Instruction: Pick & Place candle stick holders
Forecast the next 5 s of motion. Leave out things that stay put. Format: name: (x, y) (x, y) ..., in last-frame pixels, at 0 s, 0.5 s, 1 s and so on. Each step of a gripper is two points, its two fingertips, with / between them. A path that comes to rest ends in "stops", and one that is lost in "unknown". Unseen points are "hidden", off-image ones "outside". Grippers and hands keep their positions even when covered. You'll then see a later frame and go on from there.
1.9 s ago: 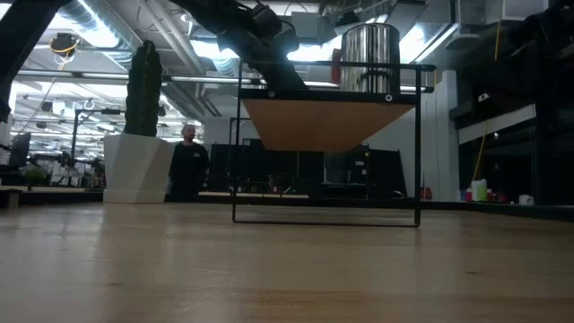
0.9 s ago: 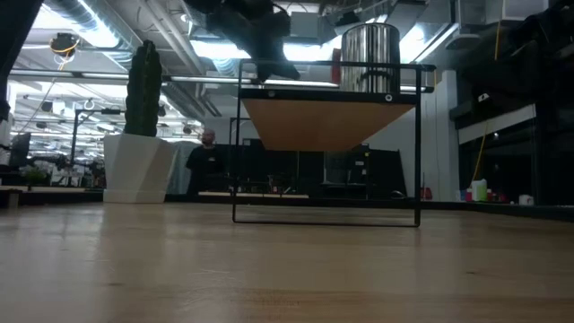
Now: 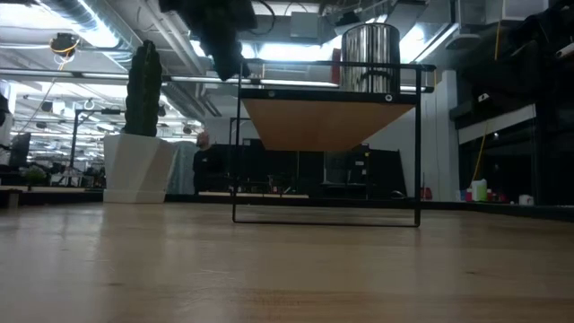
robot's left gripper: (250, 74)/(250, 74) (208, 59)/(208, 59) (165, 39)/(165, 39) (122, 8)/outside (103, 2)/outside (80, 7)/outside outside outside outside outside outside

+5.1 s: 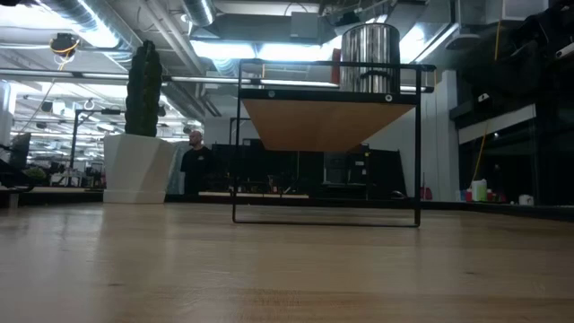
robot's left gripper: outside outside outside outside outside outside outside outside outside outside (70, 20)/outside

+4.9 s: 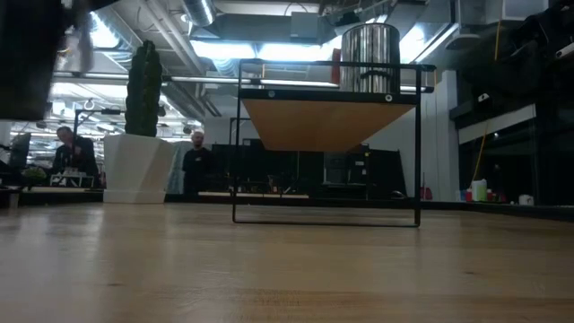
shiny silver cylindrical candle holder: (4, 40) (94, 0) (182, 11) (201, 24) (220, 38) (259, 33) (274, 42) (291, 35) (289, 49) (291, 56) (292, 58)
robot's left gripper: (52, 28)/outside outside (192, 6)/outside (215, 37)/(208, 1) (223, 39)/(218, 5) (256, 33)/outside (272, 42)/(274, 8) (286, 33)/outside (287, 50)/(292, 17) (290, 55)/(295, 26) (294, 61)/(296, 32)

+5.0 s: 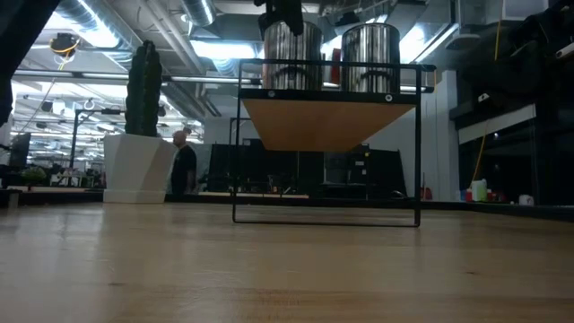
robot's left gripper: (294, 61)/(296, 32) (294, 62)/(297, 34) (294, 46)/(296, 14) (268, 15)/outside (215, 30)/(210, 19) (158, 64)/(153, 60) (130, 104)/(130, 104) (168, 66)/(168, 65) (203, 54)/(203, 54) (182, 61)/(182, 61) (166, 56)/(165, 56)

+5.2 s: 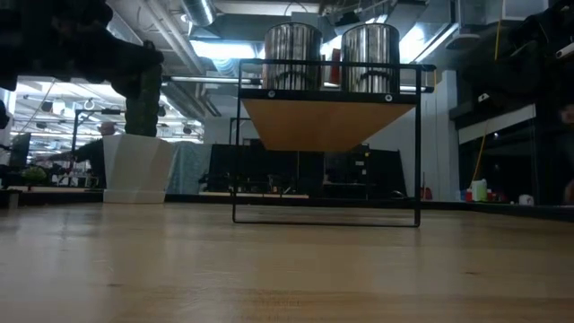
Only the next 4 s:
robot's left gripper: (162, 55)/(162, 55) (155, 58)/(155, 57) (149, 61)/(149, 61) (140, 68)/(140, 68) stops

